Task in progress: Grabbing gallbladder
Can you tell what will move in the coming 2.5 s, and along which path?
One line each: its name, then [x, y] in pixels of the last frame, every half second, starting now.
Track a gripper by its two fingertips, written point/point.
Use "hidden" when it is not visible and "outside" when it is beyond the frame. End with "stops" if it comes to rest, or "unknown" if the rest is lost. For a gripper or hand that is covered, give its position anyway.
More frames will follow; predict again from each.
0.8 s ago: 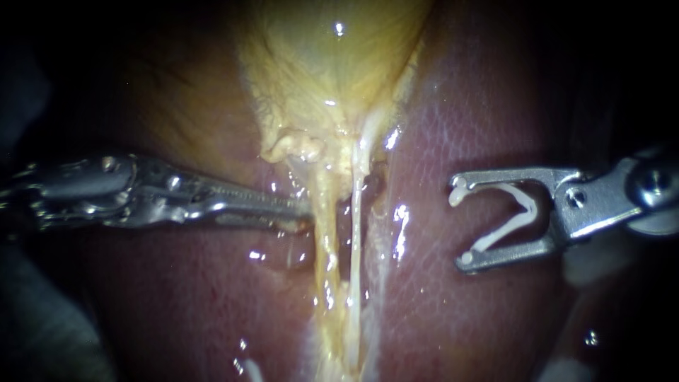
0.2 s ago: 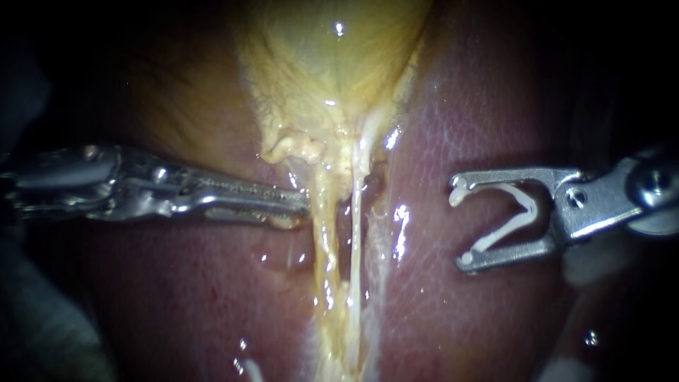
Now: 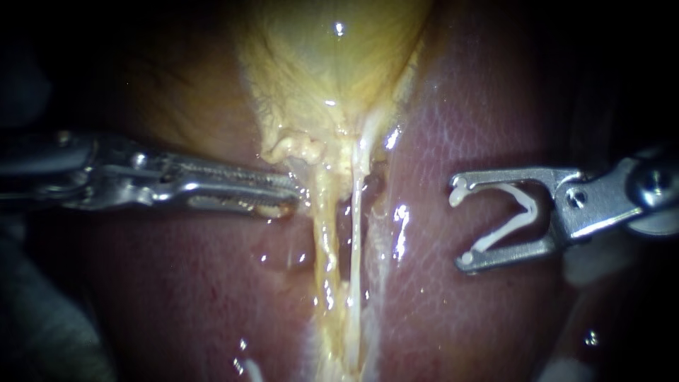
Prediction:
left gripper: [298, 185]/[295, 207] [260, 132]/[267, 246] [282, 106]/[287, 209] [296, 117]/[298, 190] [309, 128]/[308, 170] [323, 139]/[318, 151]

